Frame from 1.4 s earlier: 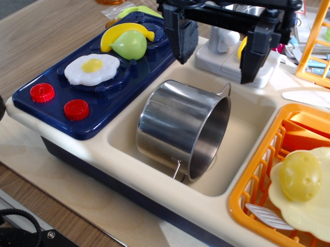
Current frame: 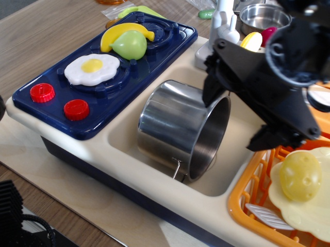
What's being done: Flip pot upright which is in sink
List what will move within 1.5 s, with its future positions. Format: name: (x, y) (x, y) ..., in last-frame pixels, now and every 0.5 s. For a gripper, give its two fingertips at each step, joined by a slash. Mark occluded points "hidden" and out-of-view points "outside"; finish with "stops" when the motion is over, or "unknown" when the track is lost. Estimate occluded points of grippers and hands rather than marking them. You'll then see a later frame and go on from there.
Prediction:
stainless steel two-handled pot: (184, 131) (187, 126) (195, 118) (203, 113)
black robot gripper: (206, 106)/(250, 149) (180, 97)/(216, 135) (160, 97)/(188, 122) (156, 94)/(170, 107)

